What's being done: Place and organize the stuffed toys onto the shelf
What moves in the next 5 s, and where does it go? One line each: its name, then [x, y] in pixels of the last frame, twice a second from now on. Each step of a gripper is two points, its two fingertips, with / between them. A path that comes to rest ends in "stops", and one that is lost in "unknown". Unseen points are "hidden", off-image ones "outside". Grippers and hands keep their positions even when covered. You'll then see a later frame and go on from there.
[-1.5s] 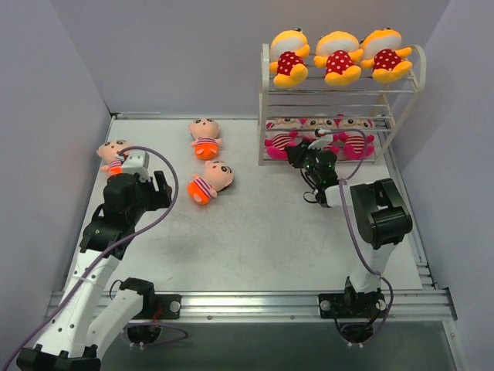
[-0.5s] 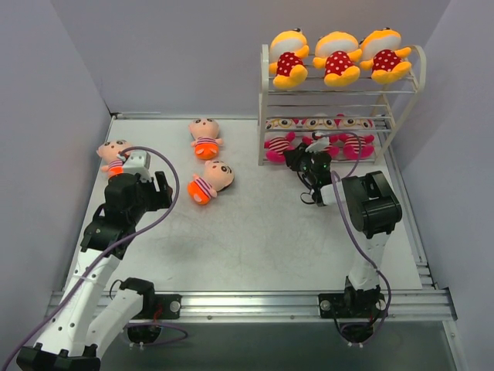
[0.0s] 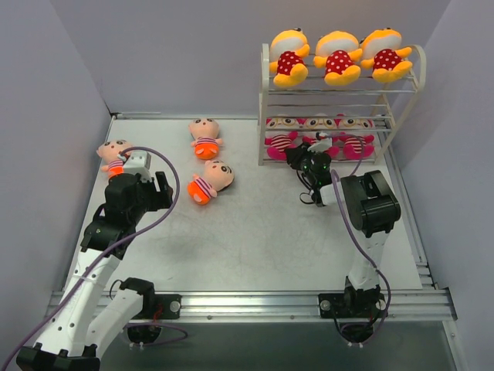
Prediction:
robot's right gripper: [286, 150]/[287, 150] [285, 150]/[289, 151] [285, 149]/[293, 151] [290, 148]/[299, 151] [301, 145]/[312, 151] [289, 156]/[299, 165] [286, 149]/[293, 155] [293, 151]/[294, 151] [295, 153]/[295, 153] [293, 149]/[300, 154] [310, 149]/[329, 158]

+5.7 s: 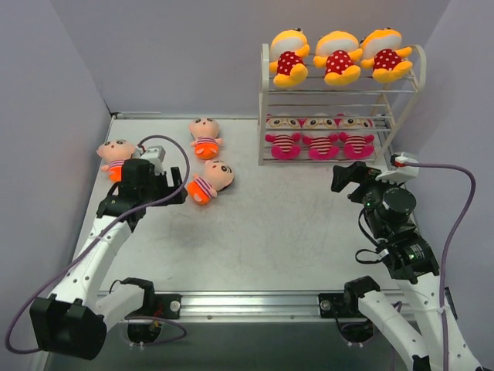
boy doll with orange shorts: [211, 182] [211, 182] [212, 182] [221, 192] [230, 194] [239, 188] [244, 187] [246, 188] [263, 179] [257, 182] [243, 190]
robot's left gripper: [162, 194]/[187, 193] [187, 168]/[206, 169] [204, 173]/[220, 175] [222, 189]/[224, 189] [225, 180]/[225, 179] [235, 181]/[235, 181] [238, 182]/[238, 182] [242, 182]/[242, 182] [223, 182]/[243, 175] [224, 187]/[242, 189] [228, 189]/[243, 193]
robot's right gripper: [335, 166]/[363, 173] [333, 177]/[360, 181] [329, 179]/[356, 182] [306, 189]/[328, 189] [269, 215]/[288, 211] [243, 221]/[261, 214] [236, 217]/[255, 210] [243, 210]/[248, 208] [264, 197]/[265, 197] [254, 206]/[255, 205] [248, 213]/[249, 212]

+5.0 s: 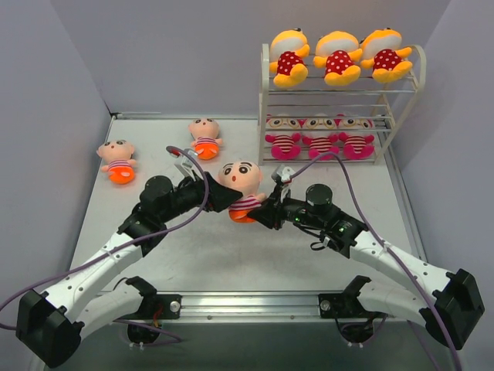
boy doll with orange shorts: [242, 190] [241, 190] [243, 187] [245, 185] [247, 183] [249, 185] [253, 185] [286, 170] [327, 146] [354, 128] [358, 121]
robot's left gripper: [229, 189]/[242, 192] [235, 190]/[235, 190] [229, 184]/[230, 184] [237, 183]/[237, 183] [244, 185]/[244, 185] [246, 187]/[246, 187] [231, 184]/[249, 184] [186, 168]/[208, 165] [159, 182]/[185, 182] [156, 189]/[183, 190] [155, 189]/[183, 191]
robot's right gripper: [248, 214]/[248, 212] [247, 213]/[247, 212] [244, 217]/[259, 202] [241, 217]/[262, 203] [240, 212]/[260, 203] [250, 207]/[251, 207] [256, 209]/[257, 208] [288, 196]/[289, 196] [330, 165]/[332, 165] [350, 147]/[351, 147] [351, 139]/[352, 139]

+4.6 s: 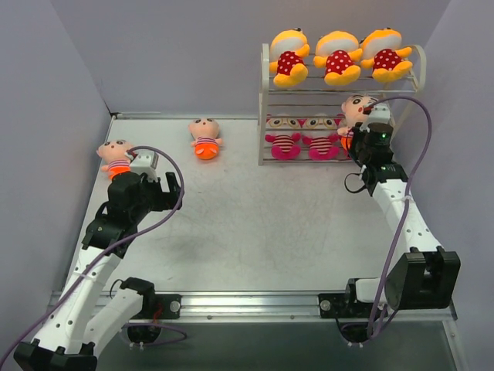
boy doll with orange shorts: [360, 123] [357, 120] [367, 113] [364, 110] [364, 109] [362, 109] [367, 108] [372, 106] [375, 105] stops
robot's right gripper: [353, 142]/[354, 142] [352, 136]/[353, 136] [360, 132]/[361, 132] [357, 129]/[362, 130] [355, 125]/[364, 127] [354, 121]/[366, 123] [365, 119]/[369, 120] [372, 118]/[376, 119] [375, 117]/[378, 117] [375, 117]/[378, 117] [379, 115]/[382, 115]

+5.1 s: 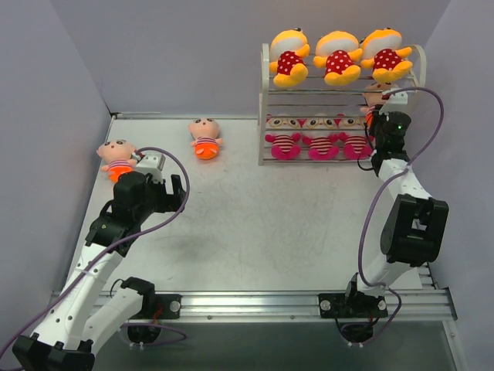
robot's right gripper: [378, 116]/[381, 116] [377, 116]/[383, 116] [373, 116]/[387, 116] [371, 112]/[392, 113] [370, 116]/[393, 119] [382, 123]/[401, 137] [395, 122]/[403, 140] [392, 118]/[395, 133] [391, 112]/[392, 124] [388, 113]/[389, 124] [388, 117]/[389, 119]

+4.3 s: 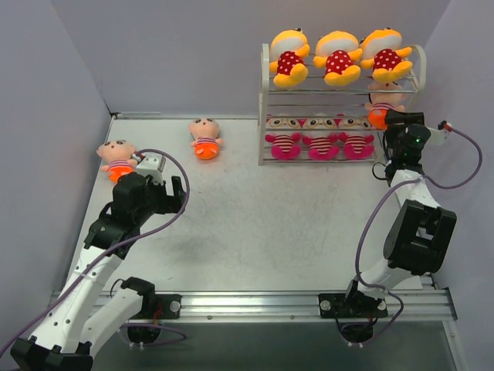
robot's left gripper: [158, 191]/[186, 194] [159, 192]/[186, 195] [159, 192]/[186, 195] [159, 192]/[186, 195] [159, 192]/[186, 195] [159, 192]/[186, 195] [158, 192]/[186, 195] [160, 193]/[187, 194] [172, 174]/[193, 164] [178, 147]/[196, 137] [189, 151]/[201, 143]
robot's right gripper: [390, 111]/[391, 122] [388, 116]/[389, 122] [389, 114]/[389, 114] [387, 114]/[387, 114] [385, 113]/[387, 116] [387, 109]/[393, 120] [392, 112]/[408, 133] [368, 129]/[391, 144] [338, 152]/[364, 159] [330, 165]/[359, 166] [326, 168]/[356, 169]

